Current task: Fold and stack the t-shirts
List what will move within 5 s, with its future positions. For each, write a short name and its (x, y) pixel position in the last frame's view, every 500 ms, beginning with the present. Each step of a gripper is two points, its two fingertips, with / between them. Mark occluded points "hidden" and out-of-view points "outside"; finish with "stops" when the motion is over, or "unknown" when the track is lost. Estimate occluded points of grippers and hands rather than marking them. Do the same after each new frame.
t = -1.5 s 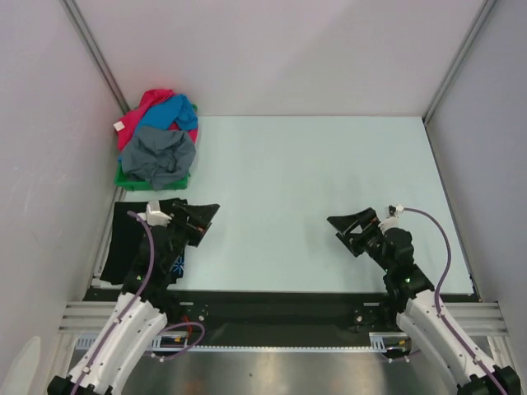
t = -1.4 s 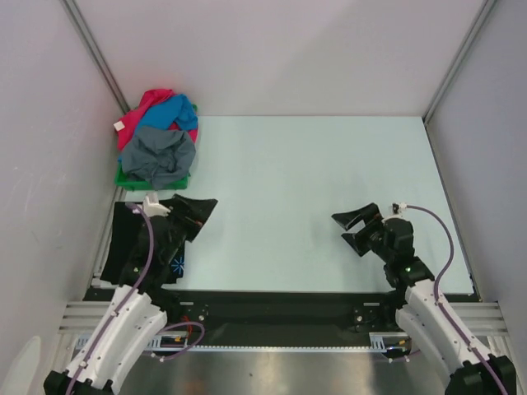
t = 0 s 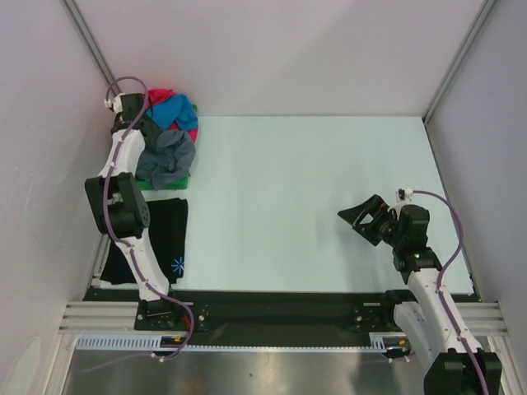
grey-blue t-shirt: (158, 156) (204, 169) (249, 182) (286, 224) (287, 225) (287, 225) (286, 222) (284, 197) (297, 163) (283, 227) (254, 231)
robot's left gripper: (149, 141)/(156, 134) (125, 83)/(125, 83) (221, 85)/(221, 85) (210, 211)/(233, 211) (211, 244)/(229, 237) (216, 240)/(234, 230) (229, 231)/(229, 231) (207, 163)/(207, 163) (164, 145)/(164, 145) (120, 131)/(120, 131) (215, 110)/(238, 114)
robot's right gripper: (339, 213)/(353, 225) (341, 213)/(354, 227) (339, 212)/(355, 218) (325, 224)/(344, 228) (326, 208)/(348, 215) (305, 169)/(324, 170) (303, 181)/(310, 181) (335, 136)/(335, 136) (449, 74)/(449, 74) (475, 126)/(475, 126) (354, 199)/(372, 207)

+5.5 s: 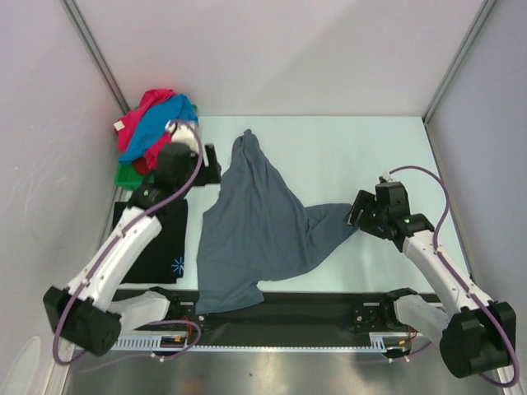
robot's left gripper: (198, 169)/(221, 168) (223, 244)/(237, 243) (217, 244)/(232, 242) (212, 238)/(227, 235) (211, 229)/(226, 226) (227, 228)/(247, 228) (261, 218)/(272, 217) (211, 225)/(224, 221) (210, 234)/(223, 230) (210, 235)/(223, 231) (205, 240)/(222, 233)
robot's right gripper: (346, 219)/(365, 227) (363, 226)/(367, 230) (358, 219)/(364, 224) (355, 229)/(355, 229) (303, 177)/(303, 177) (294, 186)/(308, 192) (295, 201)/(304, 203) (278, 190)/(286, 190) (278, 193)/(286, 194) (277, 196)/(283, 197) (289, 190)/(289, 190)

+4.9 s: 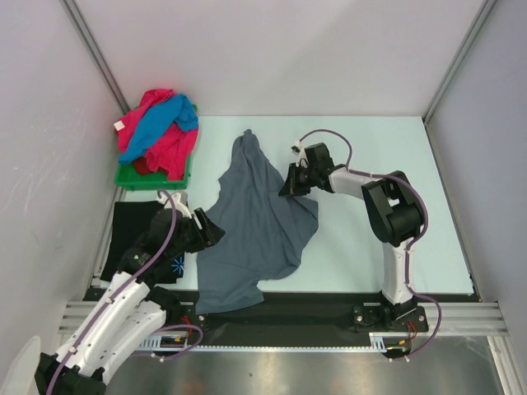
grey-blue t-shirt: (250, 232) (258, 226) (266, 219) (271, 214) (270, 214) (270, 214) (270, 214) (272, 211) (288, 194) (264, 188) (237, 213)
robot's left gripper: (208, 237)/(223, 231) (208, 245)/(226, 237) (234, 227)/(250, 219) (234, 201)/(252, 195) (199, 263)/(217, 255) (205, 272)/(217, 266) (207, 276)/(218, 270) (212, 273)/(215, 271) (215, 216)/(215, 216) (124, 85)/(124, 85) outside
robot's right gripper: (281, 194)/(281, 194) (352, 170)/(352, 170) (380, 177)/(380, 177) (380, 182)/(380, 182) (373, 187)/(373, 187) (372, 188)/(372, 188) (372, 189)/(372, 189) (372, 189)/(372, 189) (381, 180)/(381, 180) (456, 120)/(456, 120) outside

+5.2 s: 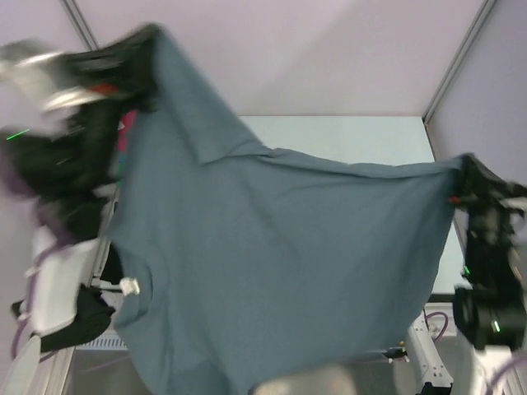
grey-blue t-shirt: (263, 243) (317, 239) (315, 218) (296, 180) (247, 146) (237, 194) (288, 222) (305, 219) (304, 221) (303, 226) (303, 230)
robot's left gripper: (164, 22)/(164, 22) (279, 123)/(279, 123) (280, 99)/(280, 99) (233, 37)/(233, 37) (111, 34)/(111, 34) (59, 29)/(59, 29) (247, 82)/(247, 82) (266, 108)/(266, 108) (254, 116)/(254, 116) (244, 144)/(244, 144) (237, 160)/(237, 160)
robot's right gripper: (469, 152)/(469, 152) (403, 177)/(403, 177) (422, 163)/(422, 163) (431, 136)/(431, 136) (469, 145)/(469, 145) (458, 152)/(458, 152) (409, 171)/(409, 171) (402, 175)/(402, 175) (401, 176)/(401, 176) (405, 185)/(405, 185) (408, 188)/(408, 188)

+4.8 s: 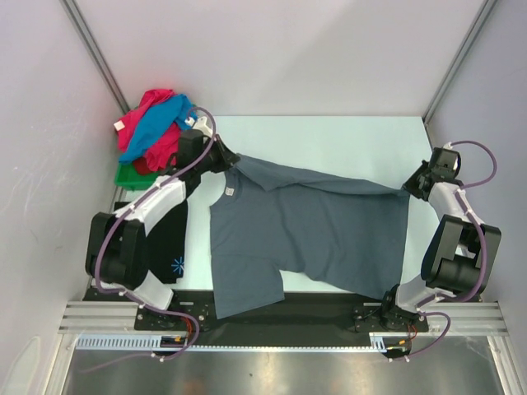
grey-blue t-shirt: (303, 229) (303, 231) (303, 231) (303, 231) (303, 231) (303, 231) (303, 231) (299, 224) stops
robot's left gripper: (238, 158)/(238, 158) (235, 183)/(235, 183) (233, 180)/(233, 180) (212, 192)/(231, 184) (221, 157)/(243, 156) (225, 168)/(244, 167) (234, 165)/(236, 164) (231, 151)/(234, 151) (205, 146)/(225, 141) (217, 206)/(236, 202) (225, 212)/(243, 207)
robot's right gripper: (407, 188)/(407, 188) (407, 190)/(407, 190) (407, 201)/(407, 201) (410, 202)/(428, 218) (406, 190)/(424, 205) (406, 192)/(423, 204) (400, 192)/(412, 200) (403, 178)/(404, 179) (401, 171)/(419, 182) (303, 190)/(316, 192) (265, 213)/(272, 213)

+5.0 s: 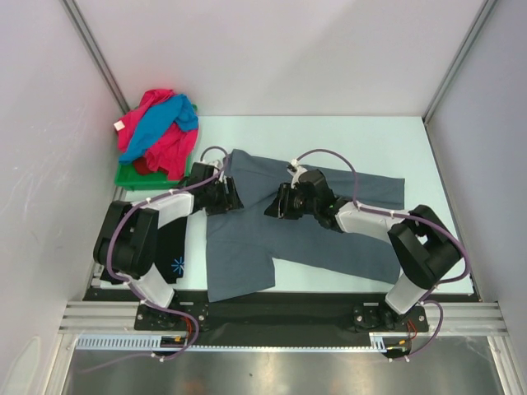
robot's left gripper: (226, 211)/(243, 207) (241, 180)/(241, 180) (243, 152)/(243, 152) (242, 152)/(242, 152) (243, 150)/(243, 150) (243, 150)/(243, 150) (243, 156)/(243, 156) (238, 170)/(238, 170) (233, 200)/(233, 200) (233, 205)/(233, 205) (231, 211)/(231, 211)
robot's right gripper: (265, 212)/(272, 213) (270, 207)/(274, 208) (267, 199)/(269, 200) (264, 189)/(267, 191) (264, 182)/(267, 187) (266, 185)/(266, 185) (272, 190)/(272, 190) (275, 201)/(275, 201) (279, 202)/(279, 202) (279, 206)/(279, 206) (281, 207)/(281, 207)

